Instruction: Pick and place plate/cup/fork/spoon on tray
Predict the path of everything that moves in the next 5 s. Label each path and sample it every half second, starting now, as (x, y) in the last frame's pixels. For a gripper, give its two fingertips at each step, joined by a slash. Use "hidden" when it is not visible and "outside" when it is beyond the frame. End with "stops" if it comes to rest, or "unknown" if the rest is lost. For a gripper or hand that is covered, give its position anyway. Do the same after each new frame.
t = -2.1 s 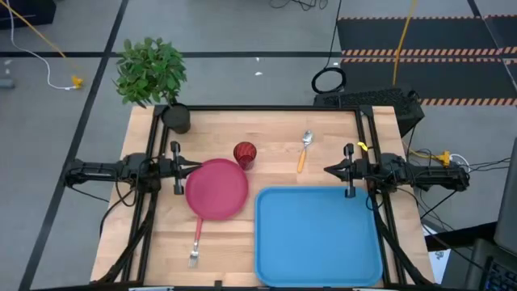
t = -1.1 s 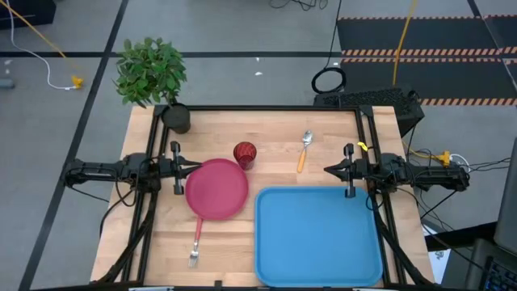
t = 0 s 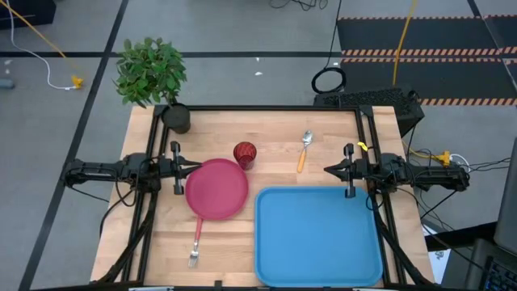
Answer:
robot's left gripper: (202, 165)/(202, 167) (202, 165)/(202, 167) (202, 164)/(202, 166) (190, 154)/(190, 156) (199, 153)/(199, 155) (221, 157)/(220, 159) (237, 155)/(237, 157) (244, 160)/(244, 162) (245, 162)/(245, 164) (249, 159)/(248, 169) (243, 158)/(244, 169)
robot's right gripper: (324, 170)/(324, 170) (324, 170)/(324, 170) (324, 170)/(324, 170) (324, 170)/(324, 170) (334, 162)/(334, 162) (335, 161)/(335, 161) (339, 157)/(339, 157) (322, 147)/(322, 147) (297, 171)/(297, 171) (293, 194)/(293, 194) (295, 194)/(295, 194)

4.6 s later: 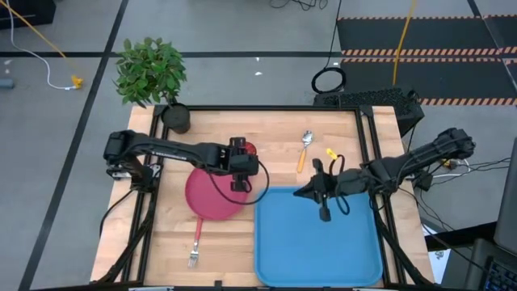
red translucent cup: (245, 155) (243, 156) (247, 160) (253, 164) (258, 169) (263, 187) (267, 206) (271, 208) (273, 201) (270, 198) (268, 196)
robot's left gripper: (248, 157)/(248, 168) (242, 159)/(242, 169) (246, 167)/(246, 167) (255, 169)/(255, 170) (255, 183)/(255, 183) (252, 207)/(252, 207) (256, 223)/(256, 223) (263, 218)/(263, 218) (269, 212)/(269, 212) (268, 207)/(267, 207) (265, 206)/(265, 207)
robot's right gripper: (293, 194)/(293, 194) (295, 195)/(295, 195) (294, 188)/(294, 188) (289, 165)/(289, 165) (288, 176)/(288, 176) (292, 193)/(292, 193) (297, 207)/(297, 207) (303, 220)/(303, 220) (303, 213)/(303, 213) stops

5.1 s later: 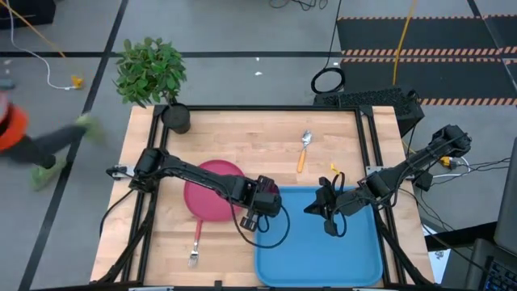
pink plate: (215, 191) (215, 191) (215, 191) (215, 191) (215, 191) (215, 191) (215, 191) (216, 190) (222, 179) (232, 159) (237, 160)
robot's left gripper: (265, 206)/(264, 206) (266, 203)/(265, 206) (269, 203)/(268, 207) (269, 194)/(268, 202) (242, 207)/(242, 215) (225, 210)/(226, 219) (225, 212)/(226, 224) (226, 217)/(226, 219) (223, 208)/(223, 208) (228, 193)/(228, 193) (234, 196)/(234, 196)
robot's right gripper: (303, 211)/(303, 211) (300, 212)/(300, 212) (298, 213)/(298, 213) (298, 213)/(298, 213) (298, 213)/(298, 213) (298, 213)/(298, 213) (297, 212)/(297, 212) (295, 206)/(295, 206) (292, 201)/(292, 201) (271, 210)/(271, 208) (249, 219)/(249, 210)

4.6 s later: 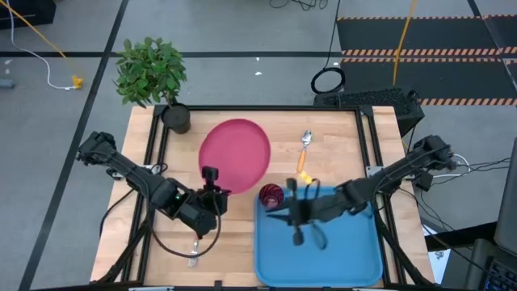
pink plate: (234, 156) (238, 162) (241, 166) (243, 169) (243, 171) (246, 173) (254, 179) (268, 184) (302, 213) (316, 226) (317, 232)
robot's left gripper: (231, 191)/(231, 191) (234, 197)/(234, 197) (234, 200)/(234, 200) (235, 203)/(235, 203) (236, 203)/(236, 204) (239, 208)/(239, 209) (245, 206)/(244, 209) (245, 212)/(244, 225) (234, 216)/(232, 228) (234, 215)/(233, 227) (231, 213)/(231, 224)
robot's right gripper: (265, 213)/(264, 211) (250, 215)/(251, 206) (254, 202)/(254, 196) (257, 203)/(257, 200) (258, 207)/(257, 202) (257, 209)/(256, 204) (258, 210)/(258, 209) (272, 219)/(272, 218) (305, 244)/(305, 244) (318, 260)/(318, 259) (311, 261)/(311, 261)

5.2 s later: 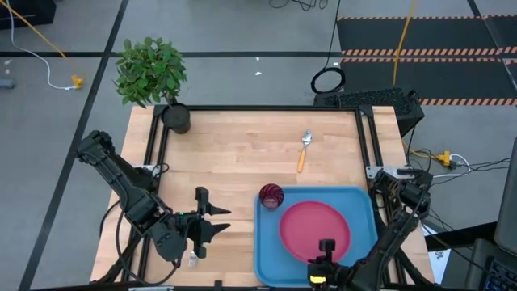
robot's left gripper: (231, 212)/(231, 224) (232, 212)/(231, 224) (232, 212)/(231, 224) (232, 212)/(231, 224) (232, 212)/(231, 224) (228, 209)/(229, 221) (209, 215)/(212, 225) (192, 225)/(197, 233) (189, 236)/(195, 242) (190, 241)/(197, 247) (197, 235)/(201, 242)
robot's right gripper: (308, 263)/(308, 262) (308, 264)/(309, 261) (306, 262)/(306, 257) (298, 264)/(298, 259) (290, 266)/(290, 261) (289, 268)/(289, 263) (292, 264)/(292, 258) (293, 255)/(293, 249) (291, 241)/(291, 235) (288, 236)/(288, 231) (285, 232)/(285, 227)

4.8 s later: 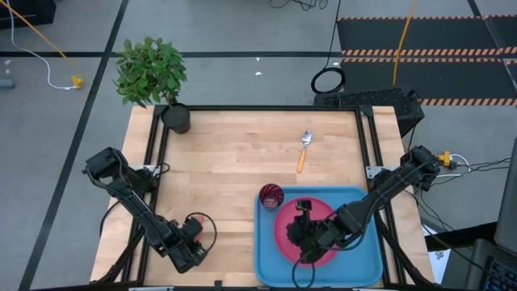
fork with pink handle: (196, 240) (203, 233) (208, 228) (211, 227) (221, 228) (227, 231) (230, 230) (232, 231) (233, 231) (241, 234) (257, 238)
robot's left gripper: (193, 239)/(199, 245) (203, 233)/(203, 235) (207, 228)/(207, 230) (211, 227)/(211, 229) (221, 227)/(220, 229) (229, 230)/(228, 233) (231, 229)/(231, 232) (234, 231)/(234, 233) (234, 231)/(234, 233) (237, 223)/(236, 233) (232, 226)/(231, 237)
robot's right gripper: (286, 234)/(286, 228) (285, 232)/(285, 227) (278, 233)/(279, 228) (271, 237)/(271, 231) (258, 243)/(259, 237) (253, 249)/(253, 237) (253, 240)/(254, 226) (253, 238)/(253, 231) (253, 236)/(253, 232) (253, 237)/(253, 233) (271, 242)/(272, 238)

